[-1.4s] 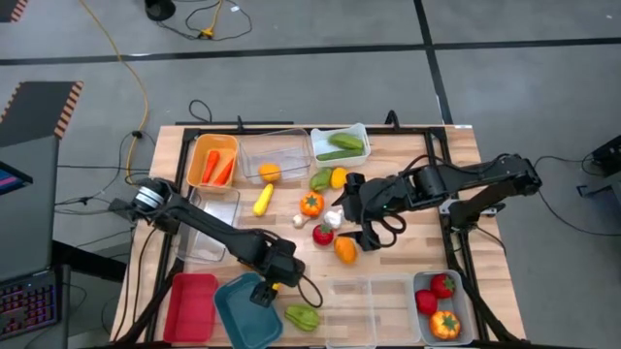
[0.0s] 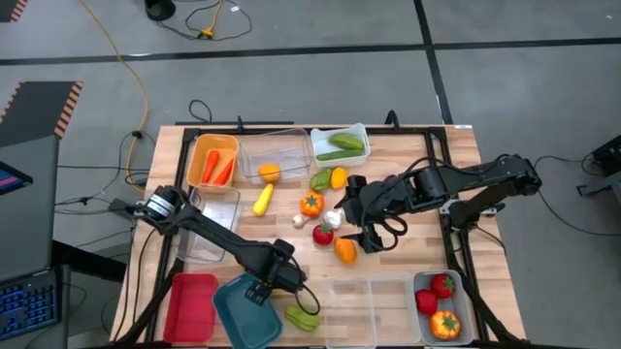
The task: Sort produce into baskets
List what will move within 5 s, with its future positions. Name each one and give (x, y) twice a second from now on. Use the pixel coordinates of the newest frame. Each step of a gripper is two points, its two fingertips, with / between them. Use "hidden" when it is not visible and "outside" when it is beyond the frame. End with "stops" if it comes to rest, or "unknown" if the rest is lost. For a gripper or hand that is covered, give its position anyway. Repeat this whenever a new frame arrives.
small yellow lemon: hidden hidden hidden hidden hidden (278, 151) (274, 141) (277, 136) (282, 144) (289, 155) (295, 163)
robot's left gripper: (279, 267)/(268, 285) (281, 263)/(271, 280) (281, 264)/(274, 277) (283, 265)/(279, 276) (299, 205)/(296, 216) (284, 148)/(285, 159) (274, 133)/(276, 143) (271, 119)/(275, 129) (276, 122)/(279, 133) (277, 125)/(282, 140) (274, 125)/(279, 143)
robot's right gripper: (341, 238)/(336, 207) (341, 238)/(336, 207) (350, 228)/(346, 197) (359, 206)/(359, 178) (367, 185)/(373, 160) (363, 186)/(369, 163) (352, 190)/(361, 169) (344, 192)/(358, 176) (343, 192)/(359, 176) (343, 190)/(359, 176) (339, 178)/(359, 168)

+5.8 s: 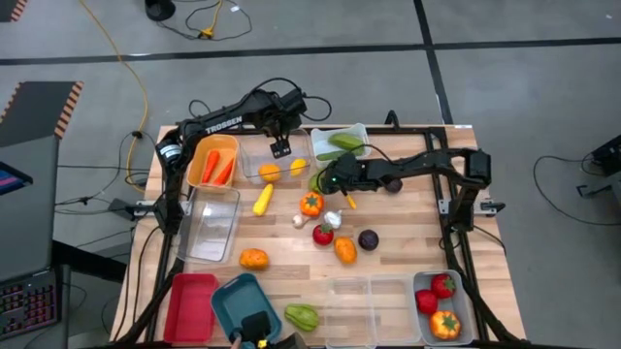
orange-yellow lemon: hidden hidden hidden (330, 160) (308, 151) (296, 144) (296, 142) (292, 157) (284, 162) stops
robot's left gripper: (274, 127)/(279, 144) (274, 127)/(279, 144) (269, 126)/(273, 144) (258, 126)/(265, 144) (243, 149)/(252, 167) (248, 173)/(256, 190) (252, 178)/(260, 196) (252, 178)/(260, 196) (256, 195)/(260, 214) (257, 204)/(261, 223) (257, 210)/(259, 234)
robot's right gripper: (331, 181)/(350, 178) (332, 183)/(346, 180) (334, 185)/(347, 182) (325, 172)/(336, 165) (299, 163)/(309, 155) (288, 153)/(297, 146) (289, 151)/(299, 145) (288, 152)/(300, 144) (289, 147)/(302, 137) (295, 163)/(306, 145) (299, 206)/(305, 183)

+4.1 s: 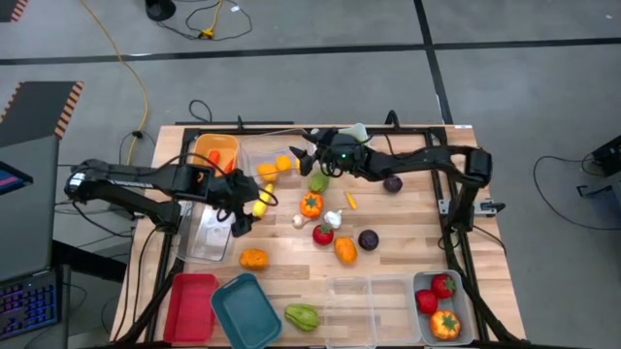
robot's left gripper: (257, 199)/(260, 218) (257, 207)/(260, 226) (257, 212)/(259, 237) (268, 229)/(269, 254) (263, 240)/(262, 265) (261, 244)/(259, 269) (258, 244)/(256, 269) (257, 248)/(256, 266) (262, 245)/(259, 262) (247, 216)/(245, 234) (216, 202)/(221, 219)
robot's right gripper: (290, 148)/(303, 136) (296, 170)/(307, 151) (300, 216)/(305, 192) (316, 264)/(316, 238) (321, 277)/(319, 250) stops

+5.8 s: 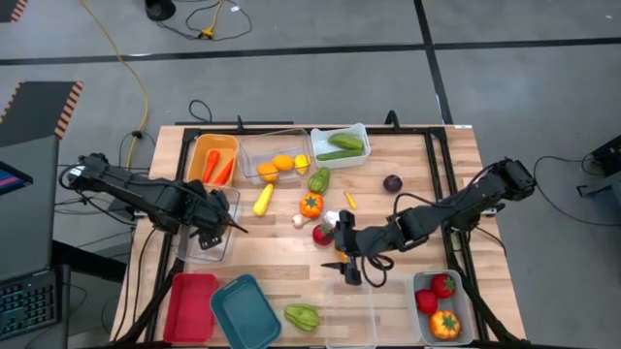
orange potato: (345, 250) (345, 250) (345, 250) (345, 250) (346, 250) (348, 250) (330, 242) (298, 229) (256, 200) (231, 196) (224, 204)
robot's left gripper: (210, 207)/(217, 228) (217, 208)/(223, 230) (217, 206)/(224, 228) (219, 204)/(226, 226) (221, 205)/(228, 226) (222, 205)/(228, 227) (222, 206)/(229, 227) (229, 206)/(235, 228) (225, 197)/(231, 219) (224, 189)/(231, 211) (224, 184)/(232, 206)
robot's right gripper: (322, 266)/(321, 240) (321, 265)/(320, 236) (322, 264)/(325, 239) (340, 245)/(354, 230) (336, 249)/(350, 234) (338, 256)/(353, 241) (340, 256)/(351, 244) (293, 239)/(301, 224) (248, 209)/(255, 194) (221, 202)/(227, 188) (217, 202)/(225, 188)

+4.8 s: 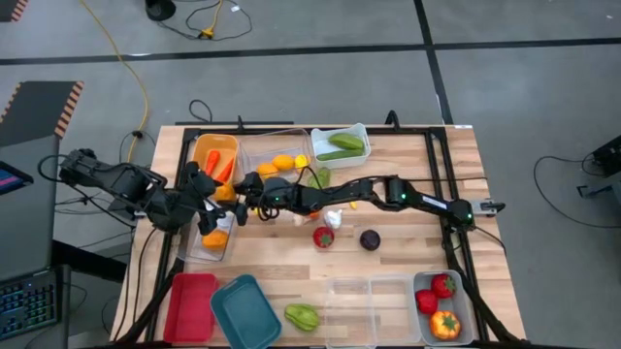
orange potato: (224, 196) (224, 217) stops
robot's left gripper: (224, 185)/(232, 207) (224, 184)/(232, 206) (224, 185)/(232, 206) (232, 187)/(242, 208) (249, 189)/(260, 208) (257, 187)/(268, 203) (256, 192)/(266, 209) (256, 195)/(264, 209) (258, 198)/(263, 206) (261, 201)/(265, 208) (264, 207)/(266, 216)
robot's right gripper: (218, 201)/(224, 188) (217, 208)/(223, 191) (221, 198)/(227, 180) (274, 184)/(276, 161) (316, 185)/(320, 163) (330, 189)/(335, 169) stops

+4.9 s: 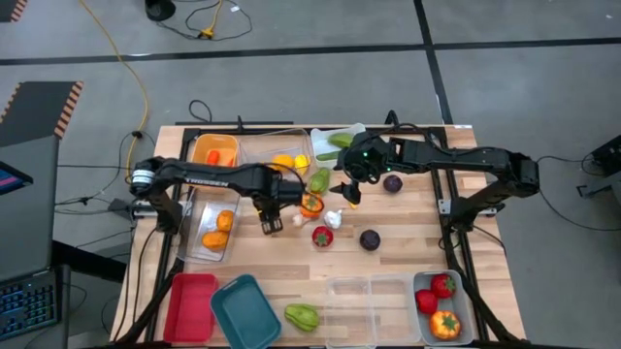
yellow corn cob: hidden hidden hidden hidden (201, 305) (202, 314) (202, 319) stops
robot's left gripper: (267, 203)/(270, 212) (243, 245)/(246, 255) (204, 289)/(209, 299) (179, 304)/(187, 311) (177, 305)/(187, 315) (185, 300)/(195, 313) (207, 290)/(215, 304) (218, 285)/(224, 300) stops
robot's right gripper: (329, 191)/(334, 170) (331, 192)/(335, 170) (332, 192)/(339, 173) (331, 194)/(338, 175) (331, 195)/(338, 176) (333, 196)/(340, 177) (346, 199)/(355, 180) (348, 208)/(356, 188) (349, 203)/(360, 187) (350, 205)/(360, 191) (348, 207)/(358, 194)

